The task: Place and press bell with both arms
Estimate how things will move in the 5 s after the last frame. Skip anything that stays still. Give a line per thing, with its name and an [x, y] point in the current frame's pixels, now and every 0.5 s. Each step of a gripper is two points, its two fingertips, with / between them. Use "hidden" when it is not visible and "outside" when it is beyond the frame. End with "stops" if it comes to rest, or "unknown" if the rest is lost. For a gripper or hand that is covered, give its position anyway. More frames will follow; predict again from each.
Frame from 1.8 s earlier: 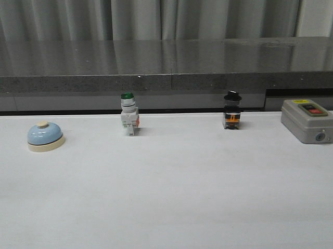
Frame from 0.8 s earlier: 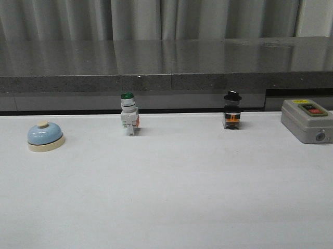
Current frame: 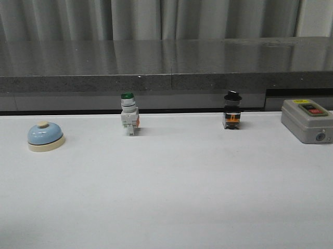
blue bell with cream base: [46, 137] [46, 137] [46, 137] [46, 137] [46, 137] [45, 137] [43, 127] [62, 101] [142, 119] [170, 140] [181, 156]
robot's left gripper: outside outside outside/[29, 62] [28, 105]/[60, 107] [33, 135]/[64, 137] [34, 139]/[62, 141] [33, 145]/[56, 147] [54, 100]/[77, 103] [141, 118]/[165, 126] [176, 149]/[201, 158] [175, 158]/[200, 168]

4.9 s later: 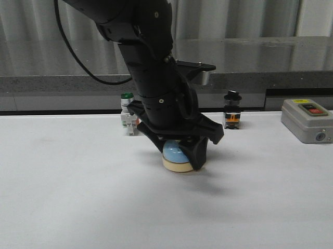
robot's left gripper: [175, 158]/[200, 168] [168, 158]/[205, 173] [177, 115]/[218, 124] [114, 32]/[153, 28] outside outside outside outside outside outside outside

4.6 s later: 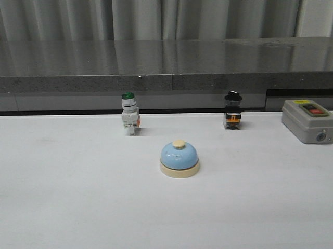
robot's right gripper: outside outside outside outside outside outside outside [254, 80]/[254, 80] [187, 114]/[187, 114] [180, 132]/[180, 132] [178, 138]/[178, 138]

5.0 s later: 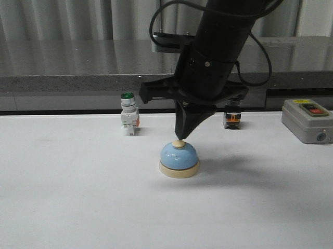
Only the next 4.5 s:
robot's right gripper: [178, 138]/[178, 138] [175, 130]/[175, 130] [218, 50]/[218, 50] outside outside outside outside outside outside outside

